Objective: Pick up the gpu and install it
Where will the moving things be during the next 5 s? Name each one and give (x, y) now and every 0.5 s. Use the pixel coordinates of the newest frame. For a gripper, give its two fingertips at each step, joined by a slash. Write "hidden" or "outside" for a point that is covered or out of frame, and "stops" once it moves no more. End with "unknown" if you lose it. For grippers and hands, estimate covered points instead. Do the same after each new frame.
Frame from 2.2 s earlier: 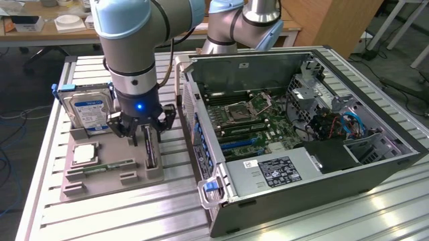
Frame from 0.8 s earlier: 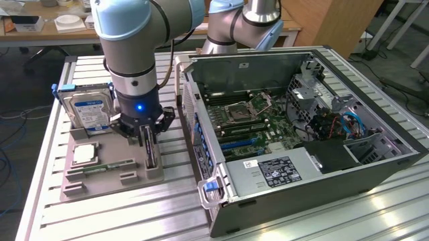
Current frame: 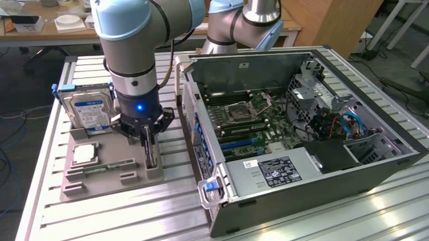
slim graphics card: (149, 148) (149, 148) (149, 148) (149, 148) (149, 148) (149, 148) (149, 147) (148, 143) (147, 140) (146, 138) (146, 135)
gripper: (153, 141)/(144, 143) (153, 141)/(144, 143) (152, 141)/(145, 143) (152, 142)/(145, 143) (152, 142)/(145, 143) (152, 142)/(145, 143) (152, 140)/(145, 141) (152, 138)/(144, 139) (151, 134)/(144, 136) (151, 132)/(143, 133) (150, 130)/(143, 131)

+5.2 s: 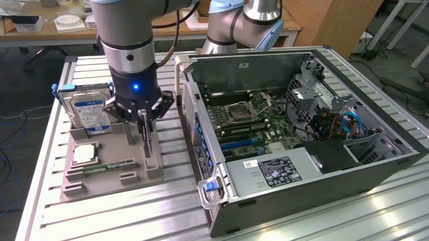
slim graphics card: (145, 134) (145, 132) (145, 130) (144, 127) (144, 124) (143, 121) (143, 117) (142, 113) (141, 108) (141, 103) (140, 98)
gripper: (150, 129)/(143, 131) (150, 128)/(142, 129) (150, 126)/(142, 127) (149, 123)/(141, 125) (149, 121)/(141, 122) (148, 118)/(140, 119) (148, 115)/(140, 116) (147, 111)/(139, 112) (146, 107)/(138, 108) (146, 103)/(137, 104) (145, 98)/(136, 99)

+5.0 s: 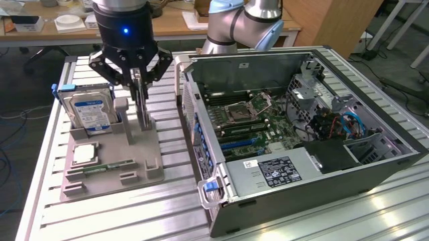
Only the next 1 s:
slim graphics card: (140, 98) (139, 92) (138, 86)
gripper: (145, 98)/(136, 99) (144, 93)/(135, 94) (143, 88)/(134, 89)

